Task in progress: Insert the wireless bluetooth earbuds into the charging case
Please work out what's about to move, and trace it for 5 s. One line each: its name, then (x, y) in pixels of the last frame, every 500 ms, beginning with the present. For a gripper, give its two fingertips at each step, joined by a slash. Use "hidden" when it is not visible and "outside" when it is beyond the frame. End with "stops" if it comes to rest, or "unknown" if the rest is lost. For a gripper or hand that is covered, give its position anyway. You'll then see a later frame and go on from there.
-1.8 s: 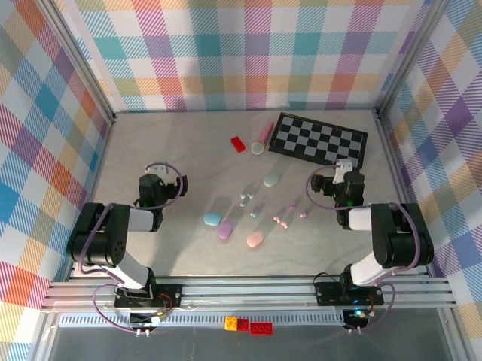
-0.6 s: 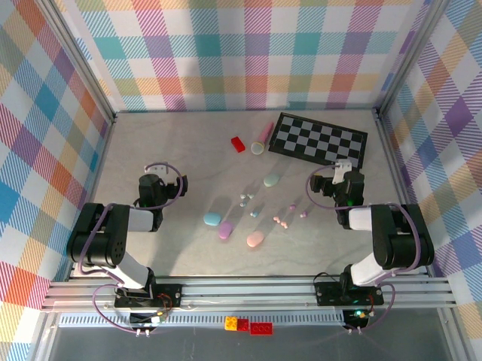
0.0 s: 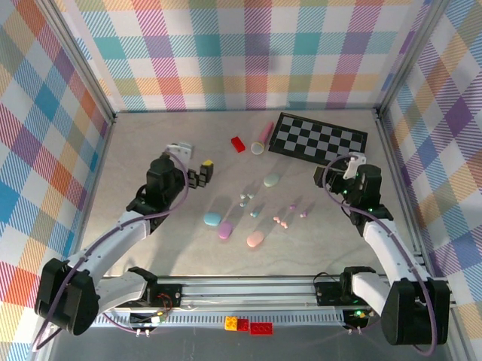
pink charging case: (255, 239) (255, 239) (255, 239) hidden hidden hidden (267, 225) (273, 225) (276, 224) (275, 218) (272, 196)
robot's left gripper: (181, 153)/(208, 161) (227, 192)/(247, 211) (243, 218)/(260, 239) (244, 228)/(258, 246) (250, 234)/(259, 245) (254, 228)/(260, 237) (265, 222)/(270, 232) (271, 223)/(275, 233) (275, 220)/(279, 230) (276, 220)/(279, 230) (261, 179)/(277, 201)
robot's right gripper: (320, 169)/(344, 172) (294, 192)/(311, 203) (287, 206)/(303, 221) (288, 212)/(305, 229) (289, 213)/(306, 230) (295, 208)/(311, 223) (286, 209)/(296, 222) (278, 216)/(285, 224) (276, 222)/(280, 227) (277, 222)/(279, 226) (279, 196)/(281, 200)

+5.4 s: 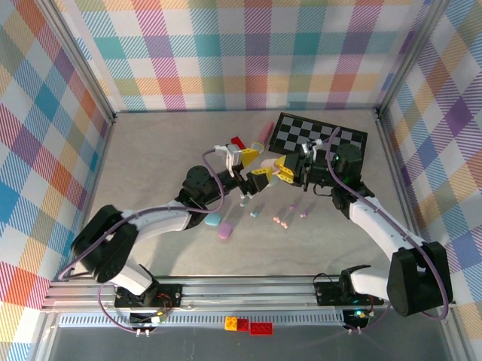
pink charging case: (270, 165) (270, 157) (270, 156) (271, 155) (271, 154) (271, 153) (271, 153) (272, 155) (264, 165) (262, 169) (261, 171)
robot's left gripper: (258, 153)/(271, 168) (268, 152)/(274, 170) (269, 152)/(274, 168) (271, 153)/(275, 165) (272, 152)/(276, 163) (274, 151)/(277, 162) (274, 151)/(277, 163) (274, 153)/(277, 162) (265, 163)/(268, 173) (262, 171)/(264, 181) (263, 172)/(265, 181)
robot's right gripper: (275, 164)/(275, 169) (275, 156)/(275, 161) (276, 154)/(275, 159) (277, 152)/(276, 157) (277, 152)/(276, 157) (277, 152)/(276, 157) (277, 151)/(276, 156) (279, 144)/(276, 162) (282, 151)/(298, 152) (262, 176)/(278, 155) (262, 175)/(278, 153)

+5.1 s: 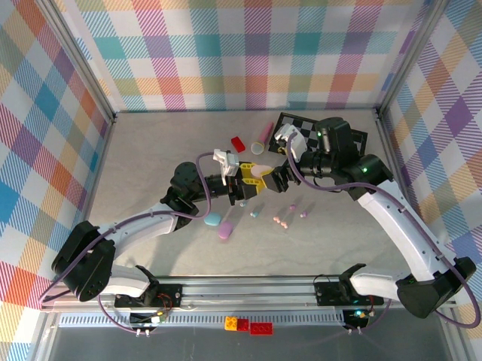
pink charging case: (261, 171) (261, 170) (260, 169) (258, 170) (257, 170) (254, 168) (247, 164) (244, 162) stops
robot's left gripper: (263, 172)/(265, 181) (263, 170)/(265, 179) (263, 172)/(266, 180) (264, 172)/(266, 181) (263, 172)/(265, 181) (251, 170)/(254, 178) (245, 166)/(249, 174) stops
robot's right gripper: (262, 175)/(278, 153) (263, 177)/(279, 154) (261, 163)/(281, 143) (256, 160)/(276, 142) (261, 158)/(279, 139) (290, 170)/(309, 173) (281, 209)/(294, 214) (277, 217)/(290, 219) (274, 217)/(285, 218) (276, 224)/(285, 226) (274, 222)/(282, 224)

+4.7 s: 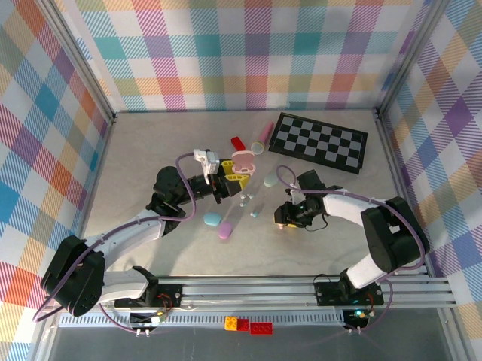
pink charging case: (243, 162) (243, 162) (243, 162) (243, 163) (243, 163) (243, 163) (241, 168) (241, 170) (240, 174) (244, 177) (248, 180)
robot's left gripper: (244, 167)/(247, 175) (244, 167)/(247, 175) (244, 167)/(247, 175) (244, 167)/(247, 175) (245, 167)/(248, 175) (245, 167)/(248, 175) (242, 171)/(245, 179) (241, 173)/(245, 181) (240, 177)/(244, 185) (240, 180)/(244, 188) (245, 182)/(250, 190)
robot's right gripper: (275, 222)/(283, 224) (274, 221)/(283, 223) (272, 219)/(281, 221) (272, 223)/(278, 224) (272, 224)/(276, 225) (270, 225)/(275, 226) (279, 221)/(282, 221) (296, 209)/(299, 209) (301, 210)/(305, 209) (293, 206)/(296, 205) (275, 188)/(279, 188)

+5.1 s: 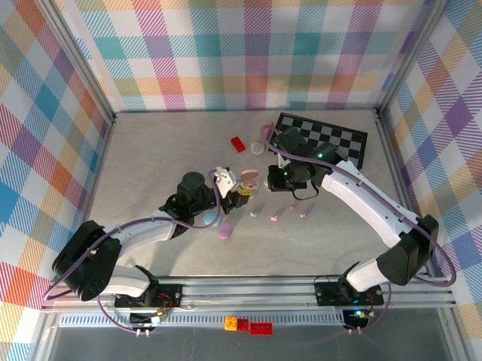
robot's right gripper: (272, 185)/(275, 185) (260, 184)/(263, 183) (254, 184)/(258, 184) (251, 187)/(257, 186) (248, 185)/(258, 184) (260, 187)/(274, 187) (253, 182)/(257, 183) (249, 185)/(251, 185) (248, 182)/(254, 183) (246, 184)/(253, 185) (246, 188)/(251, 189)

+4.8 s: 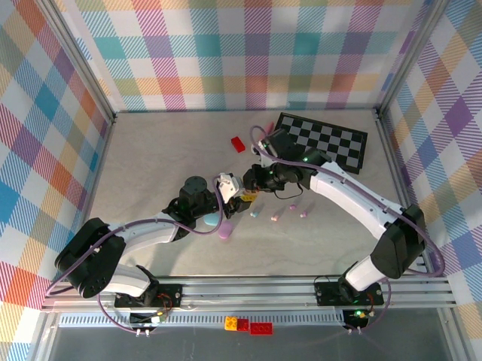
pink charging case: (251, 186) (251, 187) (251, 187) (251, 187) (251, 187) (251, 187) (250, 187) (249, 183) (241, 176) stops
pink earbud: hidden hidden hidden (254, 190) (254, 190) (254, 190) (254, 190) (252, 188) (246, 179) stops
robot's left gripper: (251, 187)/(255, 196) (250, 189)/(255, 197) (250, 188)/(254, 196) (250, 188)/(254, 196) (250, 188)/(254, 196) (250, 188)/(254, 197) (250, 188)/(254, 197) (249, 185)/(253, 193) (240, 179)/(245, 186) stops
robot's right gripper: (244, 186)/(251, 187) (247, 188)/(251, 188) (250, 184)/(255, 184) (255, 183)/(259, 183) (258, 184)/(263, 184) (256, 186)/(261, 186) (255, 188)/(260, 187) (255, 187)/(269, 186) (287, 196)/(300, 202) (277, 208)/(283, 215) (272, 213)/(279, 220)

